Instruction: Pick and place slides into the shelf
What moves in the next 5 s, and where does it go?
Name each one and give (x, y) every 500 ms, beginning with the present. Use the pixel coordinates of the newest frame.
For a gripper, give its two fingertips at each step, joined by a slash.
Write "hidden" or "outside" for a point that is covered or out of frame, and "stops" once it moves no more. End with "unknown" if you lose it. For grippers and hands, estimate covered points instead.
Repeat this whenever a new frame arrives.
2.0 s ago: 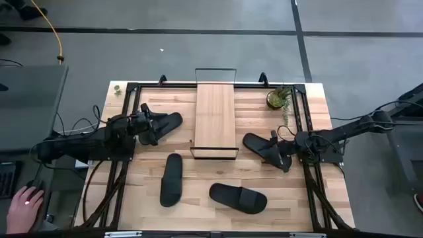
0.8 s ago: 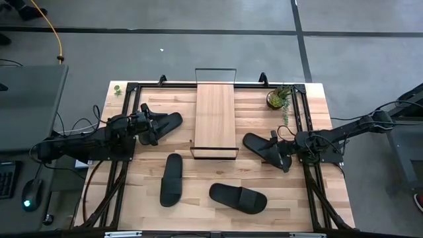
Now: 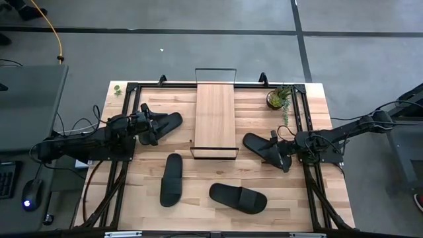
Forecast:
robot's left gripper: (168, 115)/(170, 122) (168, 115)/(170, 122) (168, 115)/(170, 122) (168, 115)/(170, 122) (168, 115)/(170, 122) (168, 115)/(170, 122) (168, 115)/(170, 122) (168, 115)/(170, 122) (168, 115)/(170, 122) (168, 116)/(170, 122) (164, 109)/(165, 114)
robot's right gripper: (261, 162)/(257, 151) (261, 162)/(257, 151) (261, 162)/(257, 151) (261, 162)/(257, 151) (261, 162)/(257, 151) (261, 162)/(257, 151) (261, 162)/(257, 151) (261, 162)/(257, 151) (261, 162)/(257, 151) (261, 161)/(257, 150) (269, 152)/(267, 138)

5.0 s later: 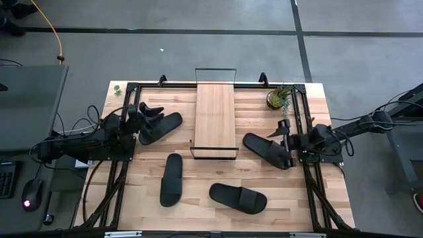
robot's right gripper: (269, 152)/(267, 138) (269, 136)/(270, 123) (272, 132)/(271, 120) (267, 121)/(270, 113) (274, 135)/(276, 130) (275, 147)/(277, 141) (271, 148)/(272, 138) (265, 145)/(265, 135) (271, 148)/(270, 138) (271, 154)/(269, 145) (271, 158)/(270, 149)

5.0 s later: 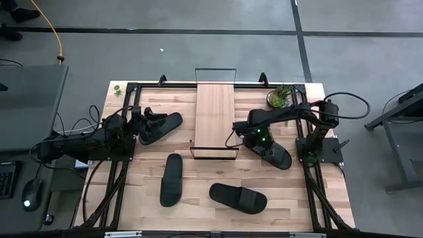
black slide sandal: (267, 151) (274, 154) (274, 154) (271, 144) (260, 124) (240, 108) (215, 95) (199, 95) (193, 96) stops
robot's left gripper: (168, 116)/(167, 120) (168, 116)/(167, 120) (168, 116)/(167, 120) (168, 115)/(167, 120) (168, 115)/(167, 120) (168, 116)/(168, 120) (167, 117)/(167, 123) (169, 115)/(168, 123) (171, 113)/(171, 121) (179, 112)/(179, 121) (181, 112)/(182, 116)
robot's right gripper: (271, 158)/(270, 149) (275, 161)/(274, 156) (273, 162)/(273, 161) (270, 153)/(270, 153) (257, 134)/(257, 134) (224, 110)/(224, 110) (209, 98)/(209, 98) (192, 104)/(192, 104) (186, 105)/(186, 105) (185, 107)/(185, 107) (185, 108)/(185, 108)

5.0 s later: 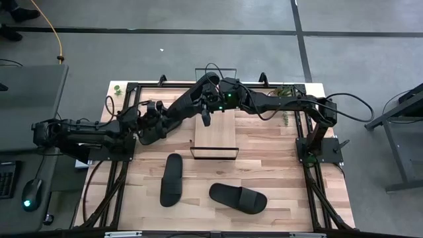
black slide sandal: (192, 97) (192, 97) (194, 98) (196, 108) (196, 109) (196, 109) (196, 109) (196, 109) (194, 106) (196, 99) (203, 88)
robot's left gripper: (181, 112)/(182, 116) (181, 113)/(182, 114) (182, 115)/(182, 116) (182, 119)/(182, 119) (180, 125)/(180, 125) (180, 122)/(180, 123) (180, 121)/(180, 123) (180, 122)/(180, 123) (180, 120)/(179, 123) (173, 116)/(173, 125) (168, 115)/(168, 126)
robot's right gripper: (185, 108)/(185, 108) (186, 110)/(186, 110) (189, 113)/(189, 111) (195, 119)/(192, 109) (213, 122)/(211, 113) (197, 131)/(197, 121) (185, 128)/(187, 120) (183, 125)/(184, 125) (185, 117)/(185, 117) (187, 108)/(187, 108) (191, 91)/(191, 91)

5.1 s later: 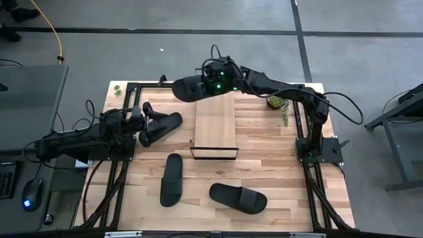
black slide sandal: (204, 85) (208, 105) (211, 125) (211, 132) (210, 136) (213, 136) (215, 138) stops
robot's left gripper: (168, 116)/(168, 126) (170, 123)/(169, 132) stops
robot's right gripper: (191, 90)/(191, 90) (196, 107)/(196, 107) (200, 124)/(200, 124) (203, 135)/(203, 135) (200, 140)/(200, 140) (203, 136)/(203, 136) (203, 138)/(203, 138) (205, 141)/(205, 141) (203, 143)/(207, 142) (206, 143)/(211, 142) (213, 129)/(219, 126)

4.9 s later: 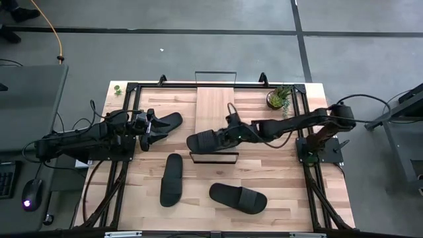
black slide sandal: (214, 140) (214, 140) (214, 140) (213, 140) (211, 141) (211, 141) (211, 141) (215, 149) stops
robot's right gripper: (212, 133)/(218, 131) (214, 124)/(220, 122) (217, 126)/(223, 124) (218, 131)/(224, 129) (214, 139)/(219, 136) (208, 127)/(214, 125) (203, 130)/(208, 128) (207, 140)/(212, 137) (204, 133)/(210, 130) (203, 143)/(208, 140) (201, 139)/(206, 135)

